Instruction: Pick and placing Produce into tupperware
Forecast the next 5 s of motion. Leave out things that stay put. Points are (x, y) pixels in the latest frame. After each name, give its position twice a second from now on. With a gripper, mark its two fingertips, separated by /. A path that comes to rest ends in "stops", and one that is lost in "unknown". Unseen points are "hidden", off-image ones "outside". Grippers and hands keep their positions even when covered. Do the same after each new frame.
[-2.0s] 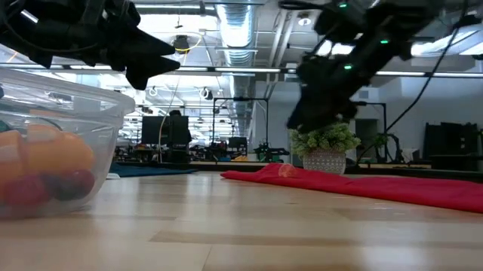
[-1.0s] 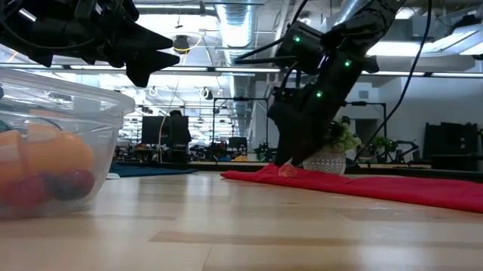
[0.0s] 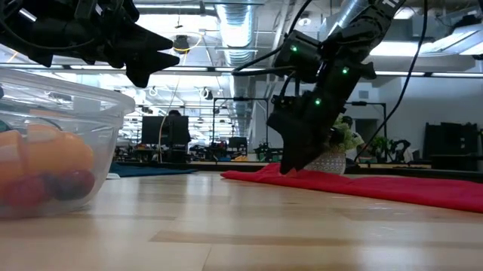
pink toy peach: (289, 171) (261, 142) (225, 95) (195, 16) hidden hidden hidden (65, 157) stops
robot's left gripper: (180, 58)/(173, 44) (180, 57)/(174, 43) (179, 52)/(173, 38) (175, 38)/(165, 22) (147, 34)/(135, 19) (137, 37)/(125, 22) (137, 35)/(125, 20) (125, 10)/outside (129, 21)/(110, 2) (131, 25)/(115, 7) (129, 26)/(112, 9)
robot's right gripper: (281, 173)/(292, 172) (273, 164)/(278, 164) (230, 104)/(233, 108) outside/(197, 12) outside (79, 28)/(88, 45) (39, 13)/(74, 67) outside outside outside outside

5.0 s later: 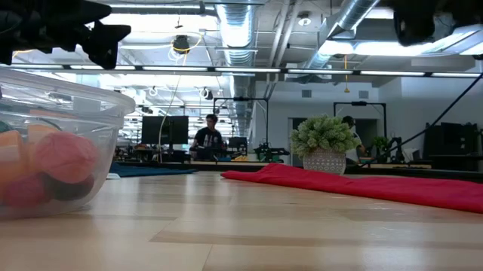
robot's left gripper: (129, 26)/(112, 9) (116, 17)/outside (126, 40)/(107, 24) (118, 38)/(98, 23) (116, 49)/(95, 36) (121, 60)/(102, 49) (133, 74)/(123, 65) (134, 77)/(126, 68) stops
robot's right gripper: outside (404, 38)/(373, 63) (427, 31)/(388, 59) (437, 20)/(396, 48) (430, 40)/(393, 60) (419, 59)/(387, 73) stops

